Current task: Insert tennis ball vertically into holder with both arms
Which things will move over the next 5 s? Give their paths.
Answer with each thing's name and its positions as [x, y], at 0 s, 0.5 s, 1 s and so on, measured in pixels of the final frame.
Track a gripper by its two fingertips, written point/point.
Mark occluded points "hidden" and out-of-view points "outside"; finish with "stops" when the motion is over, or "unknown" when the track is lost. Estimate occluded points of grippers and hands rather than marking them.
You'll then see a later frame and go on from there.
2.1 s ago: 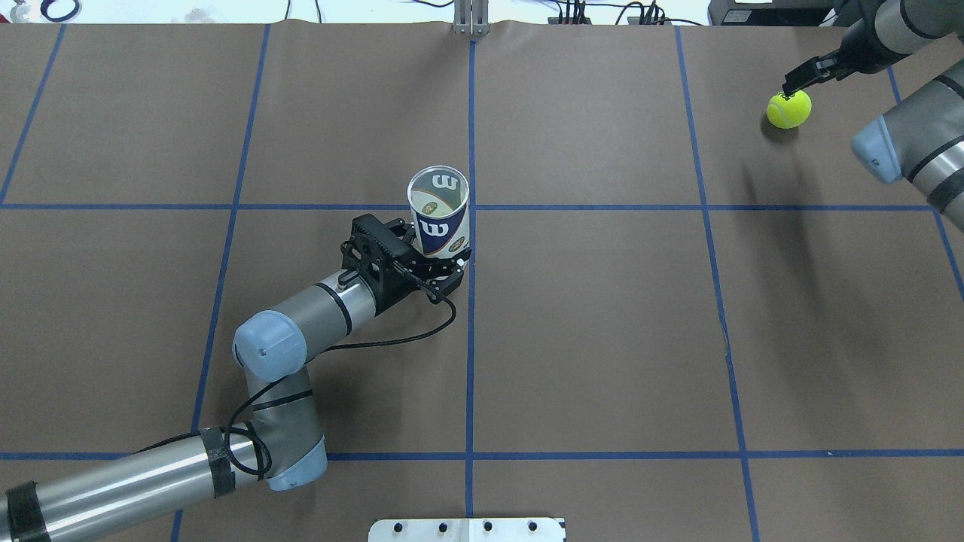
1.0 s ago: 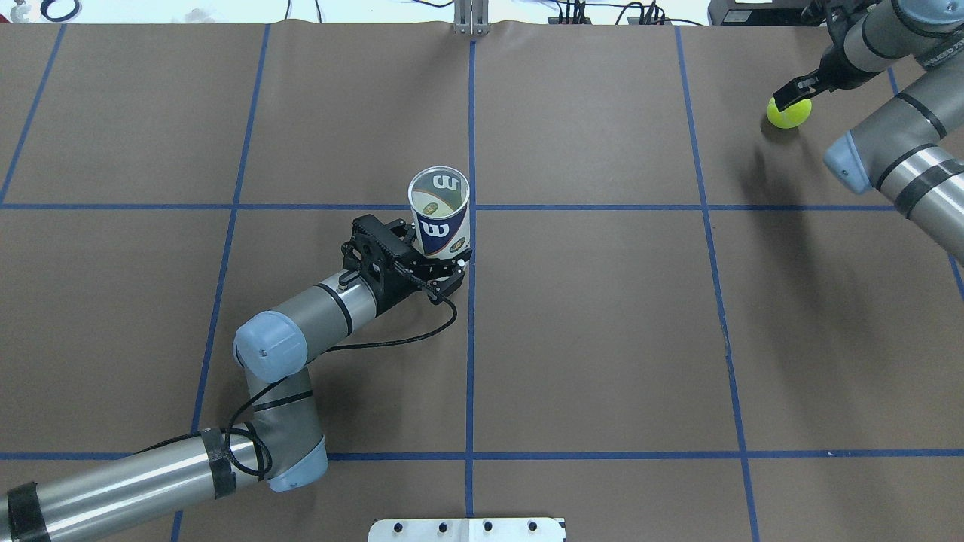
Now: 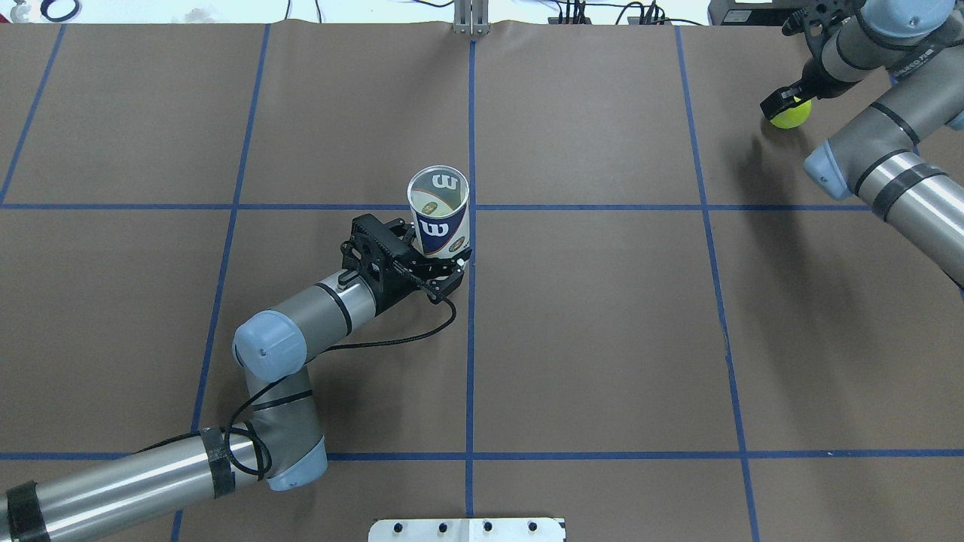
yellow tennis ball: [788, 108] [788, 108] [780, 95] [755, 49] [656, 20] [523, 40] [454, 99] [437, 153] [441, 175] [441, 186] [436, 193]
robot's right gripper: [769, 116]/[815, 97] [767, 123]/[812, 104] [761, 112]/[796, 97] [744, 55]/[778, 43] [643, 15]/[679, 21] [476, 25]/[519, 47] [415, 94]/[463, 114] [412, 147]/[459, 163] [413, 168]/[459, 183] [413, 169]/[478, 189] [408, 167]/[472, 188]

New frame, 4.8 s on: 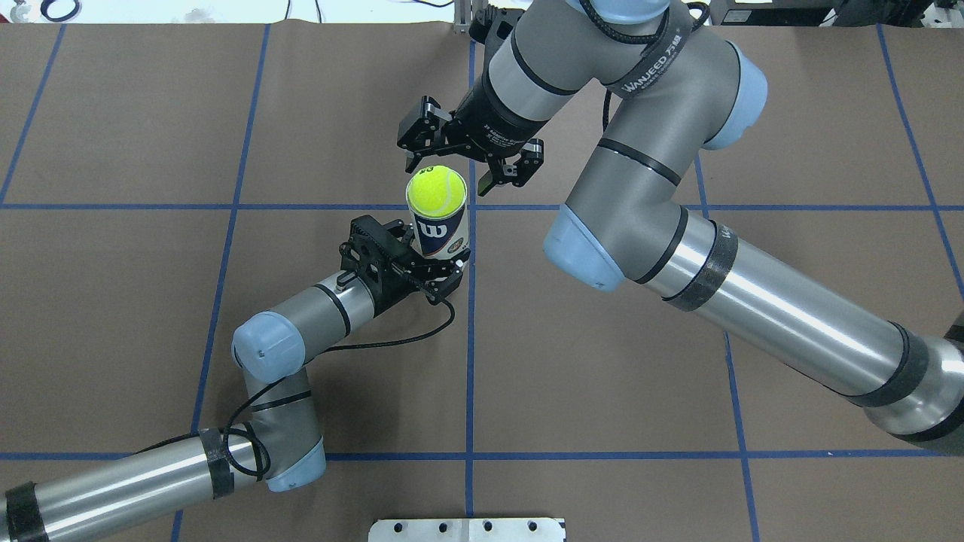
yellow tennis ball: [437, 193] [435, 193] [434, 194] [435, 198] [435, 221] stops
robot's left gripper: [435, 225]/[467, 252] [434, 225]/[465, 252] [433, 225]/[464, 252] [434, 225]/[465, 252] [433, 225]/[465, 252] [433, 224]/[465, 251] [432, 223]/[464, 250] [424, 218]/[464, 252] [423, 217]/[463, 252] [421, 219]/[460, 254] [412, 221]/[452, 256]
robot's right gripper: [411, 168]/[477, 189] [412, 164]/[458, 180] [435, 167]/[435, 167] [433, 180]/[433, 180] [428, 188]/[428, 188] [431, 168]/[431, 168] [432, 164]/[432, 164] [436, 165]/[436, 165] [437, 165]/[437, 165] [442, 149]/[442, 149] [430, 130]/[459, 140]

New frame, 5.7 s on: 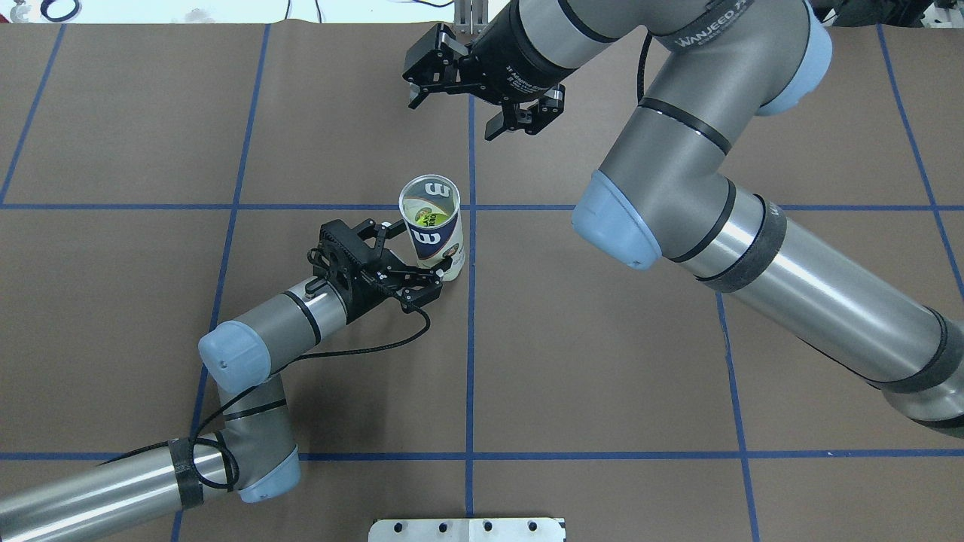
robot's left gripper: [409, 224]/[449, 260] [409, 226]/[448, 262] [386, 242]/[425, 279] [365, 274]/[403, 315] [304, 261]/[343, 308] [147, 138]/[197, 168] outside/[36, 107] outside outside outside outside
robot's right gripper: [415, 104]/[485, 133] [418, 100]/[487, 129] [421, 98]/[490, 127] [431, 98]/[499, 127] [516, 65]/[579, 98] [670, 52]/[724, 77] [772, 93]/[821, 99] [878, 149]/[931, 133] outside outside outside

